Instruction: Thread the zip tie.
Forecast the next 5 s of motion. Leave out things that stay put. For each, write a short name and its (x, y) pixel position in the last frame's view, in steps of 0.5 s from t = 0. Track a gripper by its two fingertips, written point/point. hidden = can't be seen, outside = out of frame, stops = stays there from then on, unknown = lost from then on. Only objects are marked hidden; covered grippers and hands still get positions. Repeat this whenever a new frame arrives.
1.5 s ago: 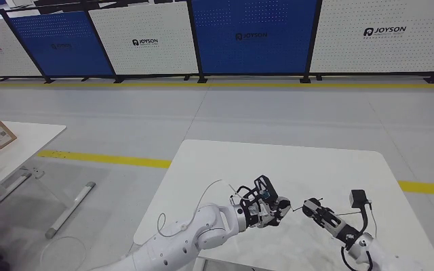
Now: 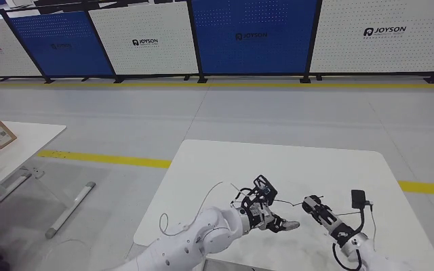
robot's left gripper: (275, 194)/(302, 228) (274, 199)/(304, 226) (273, 196)/(304, 214) (269, 195)/(301, 209) (271, 196)/(303, 210) (287, 204)/(301, 211) (290, 205)/(298, 208) (281, 201)/(302, 209) (273, 200)/(303, 210) (270, 199)/(300, 204) (271, 197)/(301, 201)

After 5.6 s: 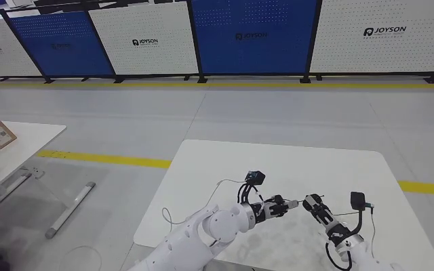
robot's left gripper: (285, 201)/(300, 202) (287, 200)/(298, 199) (293, 200)/(294, 200) (294, 200)/(294, 200) (298, 203)/(298, 203) (294, 200)/(295, 200) (295, 201)/(295, 201) (297, 208)/(297, 208) (295, 202)/(295, 202) stops
robot's right gripper: (305, 196)/(305, 196) (305, 196)/(305, 196) (305, 196)/(305, 196) (305, 196)/(305, 196) (303, 196)/(303, 196) (302, 196)/(302, 196) (296, 199)/(296, 199) (296, 199)/(296, 199) (293, 200)/(293, 200) (293, 200)/(293, 200) (296, 197)/(296, 198)

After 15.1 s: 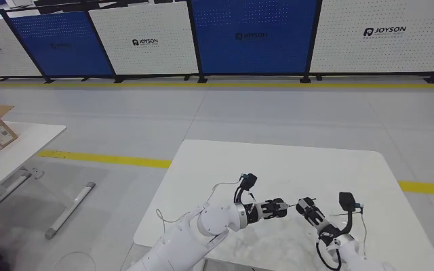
black zip tie: (292, 205) (292, 205) (292, 205) (292, 205) (295, 204) (285, 194) (285, 194) (285, 194) (283, 188) (286, 188) (289, 190)
robot's left gripper: (288, 204)/(289, 204) (285, 205)/(292, 202) (287, 202)/(287, 202) (289, 204)/(289, 204) (288, 201)/(288, 201) (278, 191)/(279, 191) (278, 191)/(279, 191) (278, 191)/(279, 191) (280, 192)/(280, 192) (276, 185)/(276, 185) (282, 188)/(282, 188)
robot's right gripper: (298, 200)/(298, 200) (298, 200)/(298, 200) (298, 200)/(298, 200) (296, 200)/(296, 200) (293, 197)/(297, 202) (297, 195)/(307, 210) (297, 195)/(307, 210) (307, 203)/(320, 213) (305, 207)/(327, 213) (294, 210)/(323, 209) (289, 214)/(318, 207)

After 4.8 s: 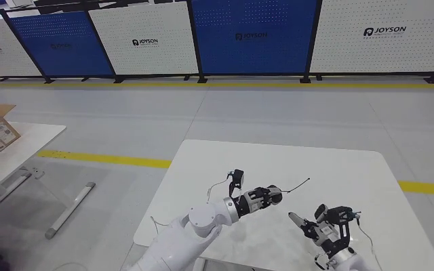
black zip tie: (289, 190) (289, 189) (290, 190) (295, 195) (297, 196) (298, 198) stops
robot's left gripper: (282, 189)/(282, 188) (282, 188)/(282, 188) (282, 188)/(282, 188) (288, 195)/(288, 194) (290, 196)/(290, 196) (291, 197)/(291, 197) stops
robot's right gripper: (288, 214)/(318, 207) (289, 214)/(318, 207) (286, 210)/(317, 202) (286, 207)/(317, 201) (283, 208)/(312, 201) (286, 205)/(302, 200) (289, 203)/(297, 200) (290, 202)/(295, 201) (293, 201)/(293, 201) (292, 202)/(293, 202) (291, 203)/(299, 200)

